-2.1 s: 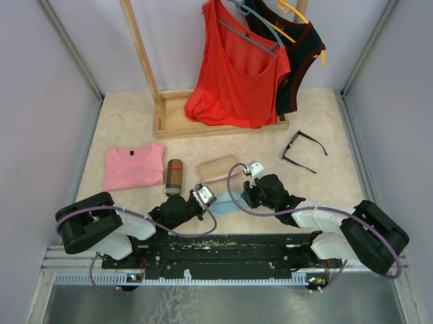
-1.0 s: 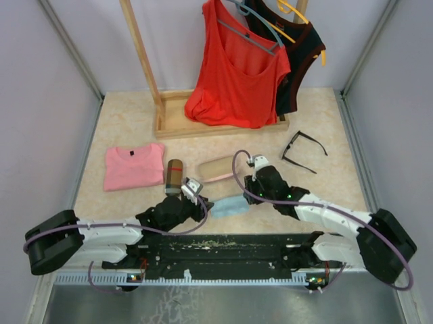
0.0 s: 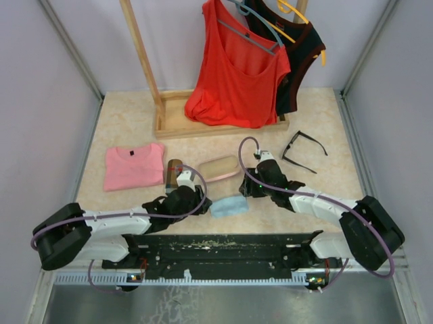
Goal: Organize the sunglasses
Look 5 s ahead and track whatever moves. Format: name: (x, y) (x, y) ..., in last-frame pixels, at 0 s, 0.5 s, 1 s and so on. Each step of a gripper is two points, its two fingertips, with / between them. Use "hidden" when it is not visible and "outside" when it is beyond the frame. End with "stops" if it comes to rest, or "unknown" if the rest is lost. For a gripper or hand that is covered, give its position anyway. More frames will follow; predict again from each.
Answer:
robot's right gripper: (240, 189)/(250, 188) (242, 185)/(253, 186) (243, 188)/(253, 190) (239, 191)/(246, 192) (240, 193)/(246, 194) (239, 194)/(245, 195) stops

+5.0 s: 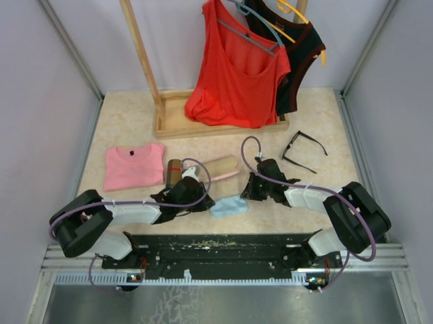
light blue cleaning cloth: (229, 206) (227, 203) (226, 197) (223, 181) (221, 172) (220, 170) (220, 168) stops
robot's left gripper: (211, 203)/(214, 202) (212, 202)/(212, 202) (211, 192)/(211, 192) (208, 179)/(208, 179) (205, 170)/(205, 170) (204, 167)/(204, 167) stops
robot's right gripper: (242, 196)/(242, 196) (241, 195)/(241, 195) (239, 185)/(239, 185) (234, 167)/(234, 167) (233, 159)/(233, 159) (233, 161)/(234, 161) (231, 158)/(231, 158) stops

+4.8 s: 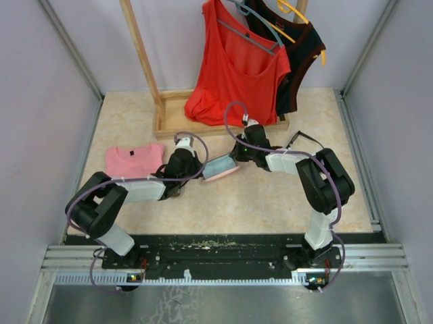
robot's left gripper: (202, 165)/(202, 165) (202, 165)/(203, 165) (198, 165)/(202, 164) (197, 163)/(203, 163) (193, 159)/(200, 158) (184, 162)/(192, 161) (181, 165)/(189, 163) (179, 166)/(188, 164) (176, 168)/(186, 165) (177, 172)/(187, 170) (175, 174)/(186, 173)
robot's right gripper: (230, 155)/(231, 155) (230, 155)/(232, 155) (230, 154)/(236, 154) (233, 150)/(240, 150) (239, 153)/(243, 153) (240, 161)/(244, 160) (236, 165)/(240, 165) (234, 171)/(238, 171) (255, 159)/(261, 158) (301, 156)/(308, 159) (306, 163)/(309, 164)

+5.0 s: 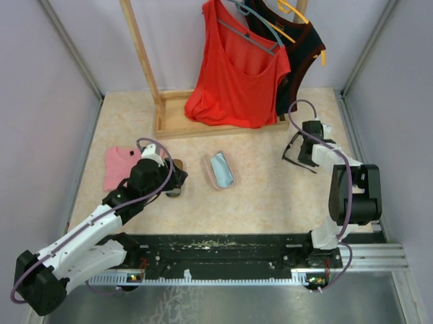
black sunglasses: (302, 151) (300, 161) (288, 171) (283, 167) (283, 167) (283, 167) (282, 169) (275, 176) (261, 187) stops
robot's left gripper: (175, 175)/(186, 173) (176, 161)/(193, 157) (174, 153)/(193, 145) (166, 147)/(184, 137) (158, 144)/(176, 135) (150, 145)/(168, 135) (151, 152)/(170, 143) (153, 159)/(172, 151) (155, 164)/(174, 156) (155, 167)/(175, 160) (156, 168)/(176, 164)
robot's right gripper: (306, 163)/(309, 164) (296, 174)/(297, 174) (268, 184)/(270, 184) (262, 171)/(265, 171) (302, 167)/(310, 171) (299, 176)/(307, 179) (300, 179)/(301, 179) (292, 184)/(292, 185) (278, 198)/(280, 199) (272, 180)/(279, 182) (270, 156)/(278, 153)

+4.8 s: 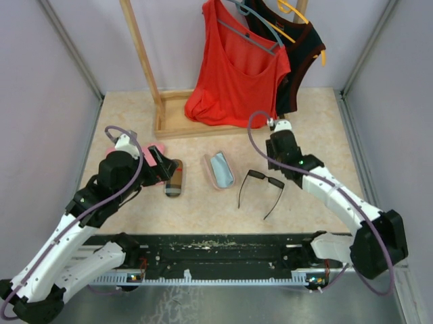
black sunglasses: (261, 190) (261, 190) (261, 190) (261, 190) (261, 190) (262, 185) (264, 179) (260, 169) (253, 158) (250, 157) (248, 162)
robot's left gripper: (155, 168)/(176, 163) (159, 169)/(179, 165) (159, 169)/(179, 166) (159, 169)/(179, 166) (159, 169)/(179, 166) (159, 170)/(180, 166) (160, 169)/(181, 166) (163, 162)/(183, 162) (194, 182)/(215, 190) (212, 184)/(234, 192) (218, 172)/(241, 178)
robot's right gripper: (272, 160)/(279, 158) (263, 172)/(270, 167) (264, 177)/(269, 173) (265, 181)/(268, 177) (265, 180)/(267, 177) (265, 178)/(266, 177) (273, 174)/(274, 173) (272, 159)/(273, 159) (270, 158)/(271, 158) (266, 159)/(266, 159) (265, 167)/(266, 167)

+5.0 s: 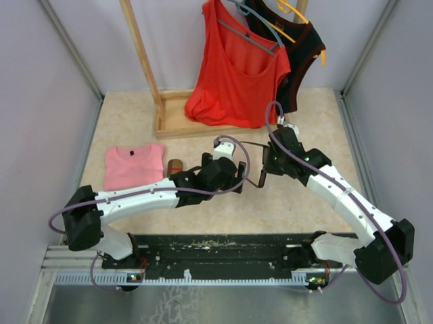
black sunglasses: (248, 163) (247, 169) (246, 175) (246, 179) (247, 181) (246, 181) (243, 178) (242, 175) (243, 171) (246, 171) (248, 171)
robot's left gripper: (218, 171)/(241, 177) (222, 167)/(245, 173) (224, 168)/(247, 174) (216, 169)/(239, 175) (192, 147)/(217, 149) (202, 149)/(225, 153) (205, 153)/(227, 158) (209, 155)/(231, 159) (210, 161)/(232, 166) (203, 147)/(226, 151) (204, 152)/(226, 155)
robot's right gripper: (265, 167)/(265, 167) (259, 175)/(259, 175) (254, 178)/(255, 178) (259, 179)/(260, 179) (261, 183)/(262, 182) (253, 182)/(253, 182) (252, 180)/(252, 180) (251, 178)/(251, 178) (249, 171)/(250, 171) (257, 173)/(257, 173) (259, 173)/(259, 172)

